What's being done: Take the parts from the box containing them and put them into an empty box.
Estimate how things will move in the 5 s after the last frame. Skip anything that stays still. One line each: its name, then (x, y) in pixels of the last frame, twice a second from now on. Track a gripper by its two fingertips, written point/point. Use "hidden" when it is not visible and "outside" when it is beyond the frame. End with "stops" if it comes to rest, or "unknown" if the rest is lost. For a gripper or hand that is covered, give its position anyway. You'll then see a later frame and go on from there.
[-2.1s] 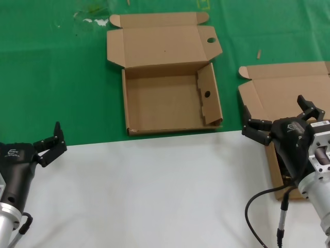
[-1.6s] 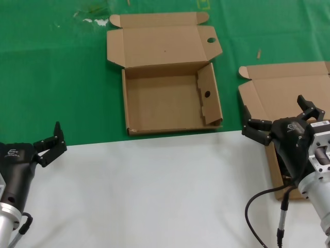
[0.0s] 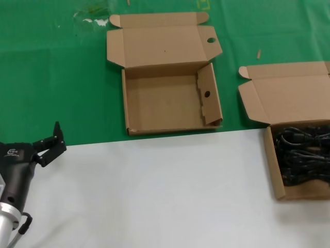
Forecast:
bundled black power cable: (317, 161) (317, 161) (316, 161) (315, 160) (313, 154) (313, 140) (313, 126) (254, 106) (172, 92) (167, 103) (165, 98)
right gripper: outside (327, 176)/(328, 119) (325, 171)/(321, 120) outside outside outside (325, 131)/(326, 123) (256, 112)/(259, 102) (173, 97)/(174, 88) (169, 99)/(171, 87) (174, 107)/(171, 80)

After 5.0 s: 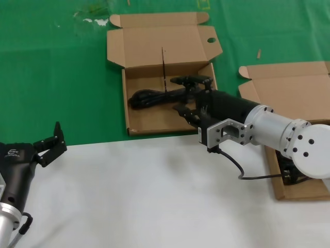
right gripper: (174, 107)/(171, 80) (178, 116)/(174, 74) (180, 120)/(177, 71) (181, 120)/(182, 70) (186, 115)/(203, 68) (191, 110)/(223, 66) (203, 106)/(248, 70) (228, 105)/(280, 84) (245, 106)/(300, 95) stops

